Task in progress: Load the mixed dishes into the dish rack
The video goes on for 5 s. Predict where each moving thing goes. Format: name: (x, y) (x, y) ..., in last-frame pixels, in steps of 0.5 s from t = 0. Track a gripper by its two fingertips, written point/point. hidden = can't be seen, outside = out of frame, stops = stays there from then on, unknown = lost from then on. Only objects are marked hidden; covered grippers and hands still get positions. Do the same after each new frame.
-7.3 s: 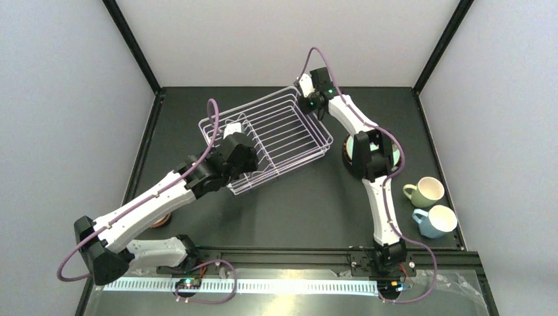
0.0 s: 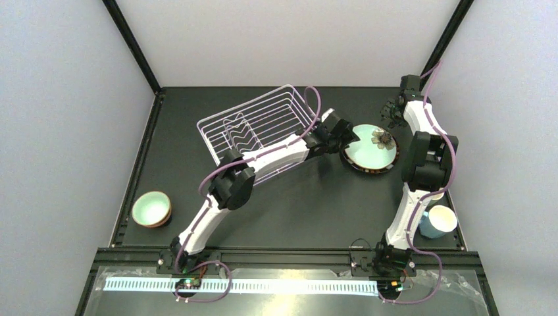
left gripper: (356, 134)/(358, 141) (354, 142)/(357, 149) (355, 146)/(357, 152) (356, 147)/(359, 152) (357, 147)/(359, 152) (357, 147)/(359, 153) (357, 148)/(360, 154) stops
right gripper: (382, 116)/(390, 127) (382, 116)/(390, 127) (382, 116)/(390, 127) (381, 117)/(389, 127) (381, 116)/(389, 127) (381, 116)/(388, 127) (379, 119)/(387, 129) (378, 123)/(386, 132) (379, 125)/(386, 135) stops

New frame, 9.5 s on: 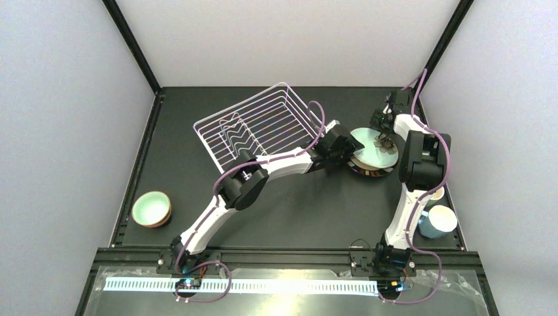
pale green flower plate: (373, 148) (375, 148) (376, 148) (377, 148) (378, 151) (377, 151) (371, 153) (364, 153) (357, 151) (346, 127) (307, 116)
left gripper: (364, 146)/(360, 154) (366, 146)/(361, 153) (366, 145)/(361, 152) (364, 146)/(360, 151) (363, 148)/(359, 153) (362, 148)/(359, 153) (355, 151)/(353, 156) (350, 147)/(347, 152) (345, 142)/(342, 148) (335, 125)/(331, 129) (307, 114)/(300, 116)
right gripper: (374, 127)/(381, 136) (374, 127)/(381, 136) (374, 127)/(381, 136) (374, 127)/(381, 136) (374, 127)/(381, 136) (373, 126)/(380, 134) (370, 126)/(378, 134) (370, 122)/(378, 130) (371, 118)/(379, 126) (371, 114)/(378, 121) (368, 109)/(376, 114)

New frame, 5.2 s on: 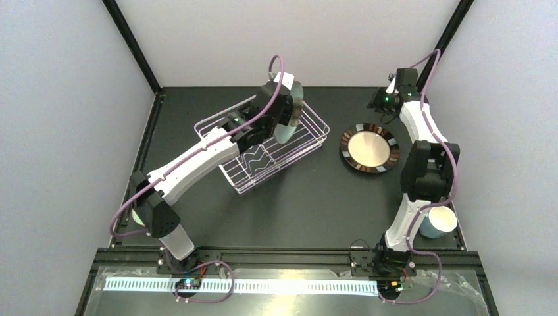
pale green flower plate: (288, 113) (263, 100) (255, 91) (264, 100) stops
left gripper: (293, 110)/(286, 111) (270, 98)/(264, 97) (255, 86)/(249, 84) (260, 93)/(255, 89) (260, 100)/(256, 96) (259, 100)/(256, 96) (259, 100)/(256, 95) (262, 102)/(259, 98) (268, 106)/(265, 103) (274, 110)/(271, 107) (280, 114)/(277, 112)
right gripper: (367, 106)/(375, 111) (366, 99)/(374, 105) (364, 97)/(372, 102) (363, 92)/(370, 98) (357, 96)/(364, 101) (356, 99)/(363, 105) (354, 103)/(362, 108) (355, 104)/(363, 110) (356, 104)/(364, 110) stops

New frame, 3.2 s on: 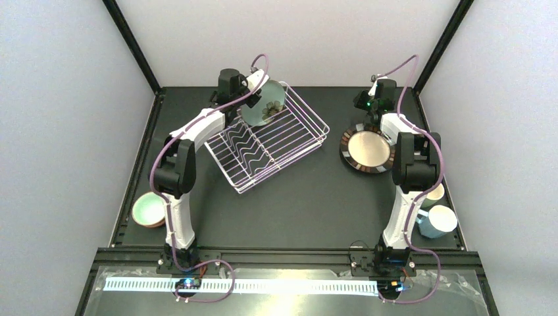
left gripper: (259, 100)/(255, 95) (265, 104)/(261, 100) (270, 108)/(267, 105) (276, 112)/(273, 109) (282, 116)/(279, 114) (288, 120)/(285, 119) (293, 124)/(291, 123) (299, 128)/(296, 128) (305, 132)/(302, 133) (311, 136)/(308, 137) (316, 140)/(314, 142)
right gripper: (354, 104)/(362, 109) (355, 104)/(363, 110) (357, 105)/(365, 110) (358, 105)/(366, 111) (359, 105)/(367, 112) (361, 106)/(369, 112) (362, 106)/(370, 113) (363, 106)/(371, 114) (365, 107)/(373, 114) stops

